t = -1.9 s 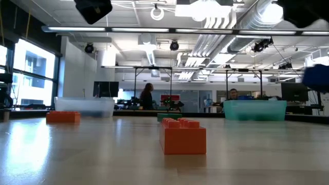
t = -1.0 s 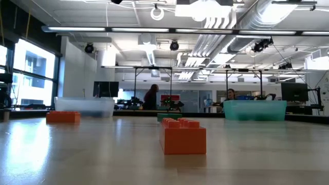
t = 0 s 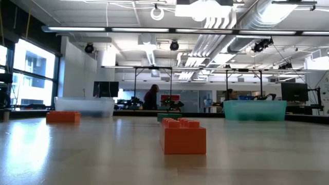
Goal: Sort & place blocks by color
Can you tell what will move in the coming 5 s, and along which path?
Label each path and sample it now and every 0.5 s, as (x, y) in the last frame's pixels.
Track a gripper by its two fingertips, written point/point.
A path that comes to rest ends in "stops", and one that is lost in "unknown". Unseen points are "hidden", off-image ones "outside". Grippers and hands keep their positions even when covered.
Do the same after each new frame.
blue block: hidden hidden hidden hidden hidden (103, 73) (92, 88) (88, 99) (91, 106) (92, 109) (92, 109)
robot's left gripper: outside outside outside outside (130, 48)/(132, 47) (105, 66)/(107, 66) (96, 84)/(98, 84) (91, 92)/(94, 93) (89, 92)/(94, 93) (88, 86)/(92, 87) (92, 62)/(97, 60)
robot's right gripper: outside outside outside outside outside outside/(172, 3) (157, 10)/(167, 19) (148, 36)/(162, 44) (149, 62)/(166, 67) (153, 71)/(171, 75) (161, 93)/(179, 93)

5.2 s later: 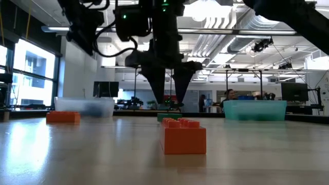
green block: (170, 117) (170, 117) (171, 117) (176, 102) (183, 84) (188, 73) (190, 74) (202, 72) (229, 68) (241, 82) (250, 100)
robot's left gripper: (91, 54)/(96, 51) (91, 51)/(96, 48) (91, 51)/(96, 48) (91, 51)/(96, 48) (92, 50)/(96, 48) (96, 48)/(100, 46) (95, 49)/(99, 47) (95, 49)/(99, 47) (97, 47)/(102, 46) (97, 48)/(103, 45) (91, 51)/(97, 48)
robot's right gripper: (162, 103)/(180, 102) (162, 124)/(179, 121) (171, 124)/(177, 123) (180, 105)/(185, 104) (185, 85)/(190, 83) (190, 78)/(194, 76) (193, 79)/(196, 76) (193, 77)/(196, 75) (230, 71)/(234, 69) (240, 90)/(245, 89) (246, 104)/(252, 103)

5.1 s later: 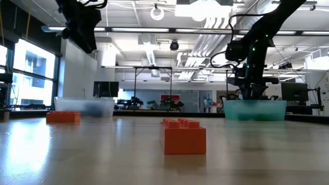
green block: (252, 104) (252, 111) stops
orange block: (63, 117) (63, 117) (63, 117) (63, 117) (63, 117) (63, 117) (64, 114) (67, 97) (56, 60) hidden hidden
robot's left gripper: (89, 51)/(95, 49) (84, 61)/(88, 56) (75, 71)/(77, 65) (75, 84)/(71, 79) (69, 100)/(65, 98) (69, 114)/(65, 114) (70, 119)/(69, 120) (79, 101)/(79, 100) (69, 70)/(66, 66) outside outside
robot's right gripper: (246, 104)/(252, 104) (244, 105)/(255, 104) (235, 96)/(245, 95) (219, 78)/(229, 80) (215, 75)/(225, 78) (215, 75)/(225, 78) (216, 75)/(226, 78) (216, 75)/(225, 78) (206, 70)/(214, 75) (194, 59)/(205, 68) (184, 32)/(196, 48)

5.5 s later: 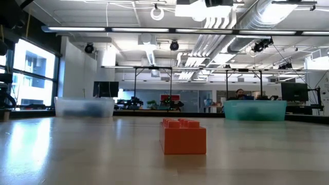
orange block: (182, 137) (182, 137) (182, 137) (182, 137) (182, 137) (182, 137) (182, 137) (211, 135) (208, 114) (171, 62) hidden
robot's right gripper: outside outside outside outside/(202, 22) (166, 57)/(201, 76) (160, 88)/(199, 105) (160, 119)/(202, 132) (186, 134)/(215, 139) (196, 129)/(212, 131) (136, 21)/(148, 29) outside

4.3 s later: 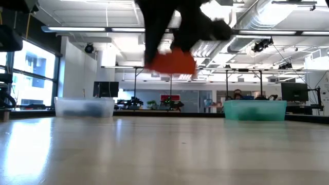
robot's left gripper: outside (26, 27)/outside outside outside outside outside outside outside (31, 3)/outside outside outside
robot's right gripper: (154, 68)/(168, 74) outside outside outside outside outside outside outside outside outside outside

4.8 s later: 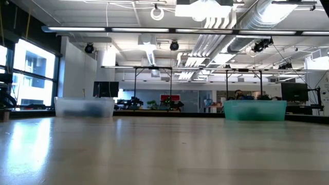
robot's left gripper: outside outside outside outside (64, 2)/outside (75, 33)/(64, 18) (84, 44)/(80, 36) (86, 47)/(85, 40) (86, 47)/(86, 43) stops
robot's right gripper: outside outside outside outside outside outside outside outside (258, 9)/(258, 23) (269, 31)/(263, 46) (272, 28)/(260, 45)

